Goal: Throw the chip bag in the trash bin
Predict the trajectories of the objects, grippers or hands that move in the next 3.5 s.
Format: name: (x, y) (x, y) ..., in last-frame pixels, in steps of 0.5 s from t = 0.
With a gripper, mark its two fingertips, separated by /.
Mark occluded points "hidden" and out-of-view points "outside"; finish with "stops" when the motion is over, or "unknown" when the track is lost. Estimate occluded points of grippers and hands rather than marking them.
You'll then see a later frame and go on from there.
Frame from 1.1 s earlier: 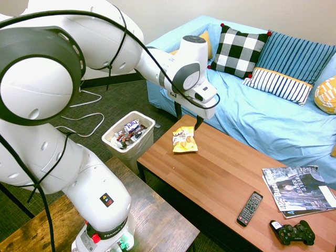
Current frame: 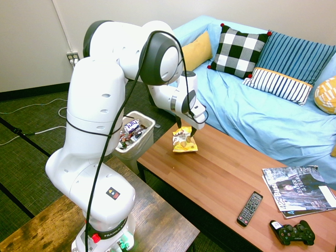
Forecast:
yellow chip bag: (184, 140) (185, 140) (185, 141) (186, 141) (188, 138) (174, 134) (142, 129) (125, 126)
gripper: (192, 137)/(181, 129) (191, 144)/(182, 136) (190, 144)/(181, 136) (190, 144)/(183, 138) (192, 142)/(189, 139) (175, 121)/(175, 121) (131, 114)/(131, 114) (124, 127)/(124, 127)

